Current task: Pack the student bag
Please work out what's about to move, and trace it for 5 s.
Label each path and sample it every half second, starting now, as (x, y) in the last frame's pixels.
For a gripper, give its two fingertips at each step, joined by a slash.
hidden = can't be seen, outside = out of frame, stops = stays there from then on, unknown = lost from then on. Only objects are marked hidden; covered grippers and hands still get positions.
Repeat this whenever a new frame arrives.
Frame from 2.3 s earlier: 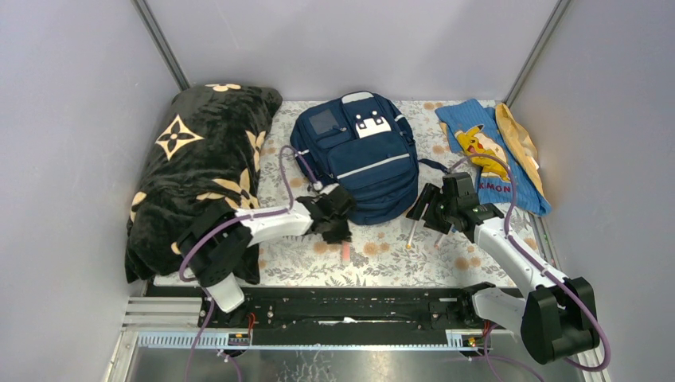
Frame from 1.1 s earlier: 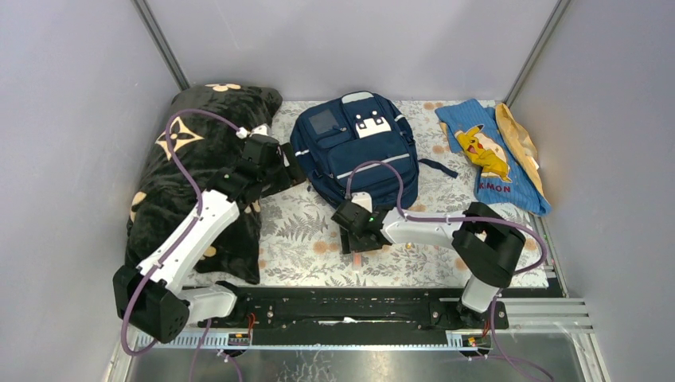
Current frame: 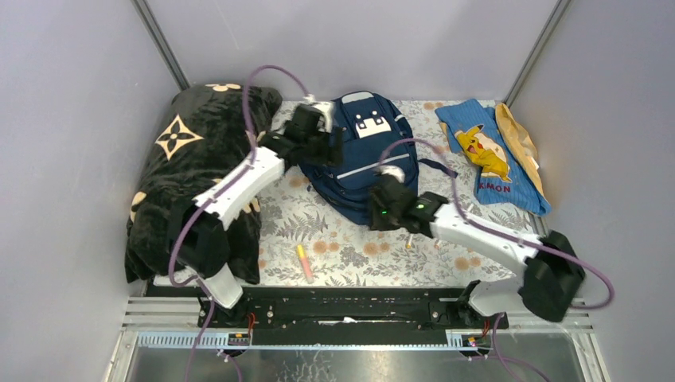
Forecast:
pink highlighter with yellow cap: (304, 263) hidden hidden hidden (364, 252) hidden (416, 198) (409, 198) (394, 185) (377, 161) (371, 157)
robot's left gripper: (316, 155)/(339, 159) (252, 149)/(276, 138) (246, 152)/(269, 141) (254, 163)/(277, 152) (306, 162)/(332, 163) (340, 155)/(359, 169) (353, 163)/(370, 185) (361, 170)/(363, 173) (360, 148)/(360, 148) (368, 152)/(368, 152) (367, 149)/(367, 149)
robot's right gripper: (367, 223)/(377, 223) (300, 271)/(322, 255) (284, 278)/(301, 264) (308, 267)/(313, 263) (369, 246)/(375, 245) (391, 229)/(398, 229) (413, 205)/(418, 208) (408, 203)/(414, 206) (395, 191)/(400, 193) (374, 157)/(378, 161) (371, 147)/(384, 159)

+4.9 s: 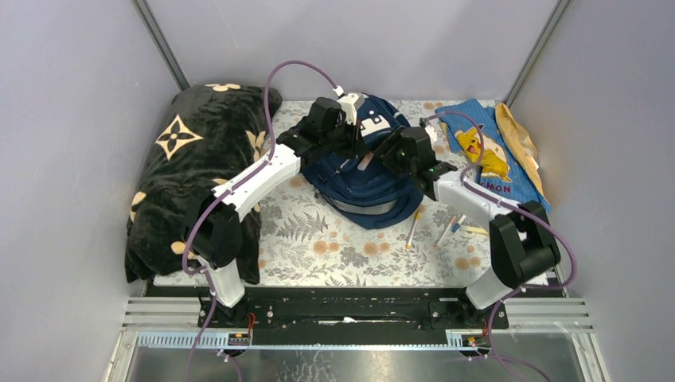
white marker with yellow cap: (412, 229) (412, 229) (413, 229) (414, 229) (418, 231) (402, 190) (388, 177) (376, 166) stops
white marker with pink cap: (445, 231) (445, 231) (445, 231) (445, 231) (445, 231) (445, 231) (445, 231) (445, 231) (445, 231) (440, 227) (436, 214)
robot's right gripper: (371, 147)/(383, 159) (416, 165)/(433, 175) (414, 228)/(428, 233) (413, 232)/(421, 235) (419, 234)/(419, 234) (402, 193)/(402, 193) (369, 161)/(380, 170) (442, 186)/(456, 198) (441, 231)/(452, 239) (435, 232)/(442, 236) (435, 217)/(435, 217)

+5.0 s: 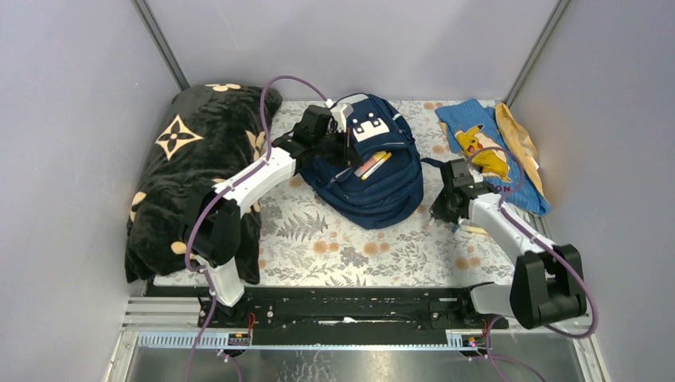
white marker with pink cap: (436, 213) (389, 175) (381, 163) stops
white marker with blue cap: (462, 217) (462, 217) (462, 217) (462, 217) (462, 217) (456, 216) (445, 212) (415, 191) (383, 170) stops
robot's right gripper: (435, 216)/(435, 216) (389, 182)/(389, 182) (370, 155)/(381, 165) (431, 152)/(451, 170) (464, 198)/(482, 214) (457, 198)/(470, 209) (456, 201)/(456, 201) (445, 183)/(445, 183) (393, 155)/(393, 155) (390, 145)/(401, 157) (475, 198)/(489, 220)

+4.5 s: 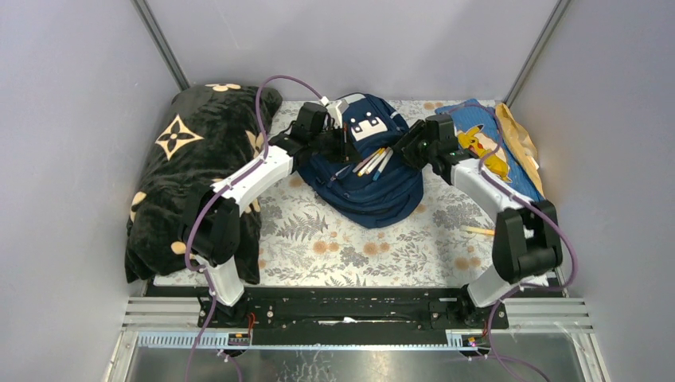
white marker with blue cap: (383, 166) (383, 166) (383, 166) (383, 166) (383, 166) (381, 165) (376, 164) (372, 163) (365, 160) hidden hidden
yellow highlighter with orange cap: (481, 230) (481, 230) (481, 230) (481, 230) (480, 229) (459, 212) (421, 185) (382, 157) (374, 155) hidden hidden
robot's left gripper: (361, 157)/(361, 157) (360, 159)/(360, 159) (360, 161)/(360, 161) (360, 162)/(360, 162) (360, 162)/(360, 162) (361, 162)/(361, 162) (360, 160)/(360, 160) (359, 157)/(359, 157) (357, 155)/(357, 155) (362, 161)/(368, 161) (313, 173)/(328, 176)
robot's right gripper: (391, 145)/(402, 157) (475, 200)/(489, 221) (476, 210)/(487, 232) (475, 218)/(485, 239) (477, 229)/(482, 238) (459, 219)/(459, 220) (397, 160)/(397, 161) (378, 156)/(379, 157) (364, 144)/(377, 159) (385, 174)/(406, 187) (406, 175)/(424, 188)

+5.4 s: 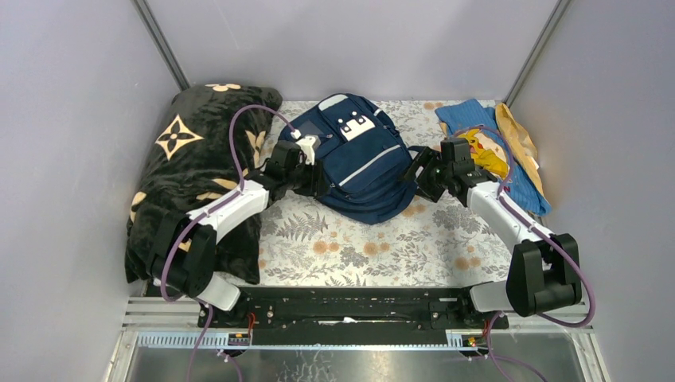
robot's left gripper: (317, 186)/(329, 189) (331, 187)/(333, 188) (338, 189)/(338, 189) (351, 197)/(351, 197) (367, 202)/(367, 202) (374, 199)/(391, 202) (334, 199)/(349, 193) (343, 194)/(356, 188) (349, 190)/(349, 190) (338, 187)/(338, 187) (308, 181)/(308, 181)
robot's right gripper: (397, 178)/(414, 191) (399, 185)/(414, 199) (398, 186)/(413, 199) (393, 195)/(396, 198) (388, 198)/(388, 198) (391, 200)/(403, 206) (375, 195)/(391, 194) (359, 205)/(373, 200) (366, 204)/(366, 204) (383, 196)/(383, 196) (393, 187)/(393, 187)

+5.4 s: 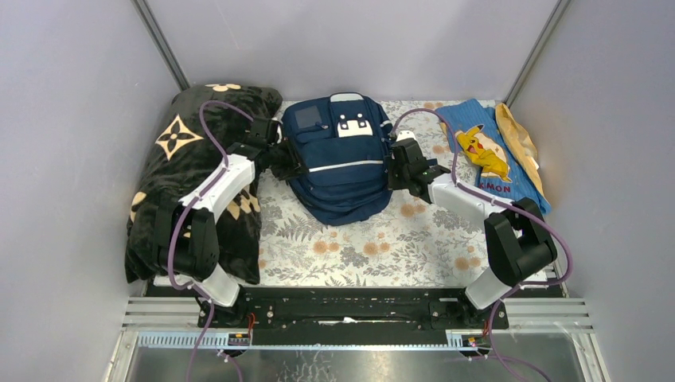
navy blue backpack: (337, 157) (337, 157) (337, 157) (336, 157) (336, 157) (336, 157) (336, 157) (337, 156) (335, 158) (331, 165) (327, 170)
robot's left gripper: (297, 173)/(306, 168) (333, 176)/(352, 187) (354, 180)/(368, 194) (360, 179)/(360, 179) (354, 180)/(355, 181) (351, 179)/(363, 191) (355, 179)/(356, 181) (352, 173)/(359, 184) (355, 177)/(355, 177) (346, 194)/(346, 194) (345, 195)/(345, 195)
robot's right gripper: (391, 179)/(391, 179) (390, 178)/(390, 178) (391, 178)/(391, 178) (393, 179)/(393, 179) (392, 168)/(392, 168) (394, 171)/(394, 171) (394, 173)/(394, 173) (393, 172)/(393, 172) (393, 171)/(393, 171) (383, 164)/(383, 164) (379, 162)/(379, 162)

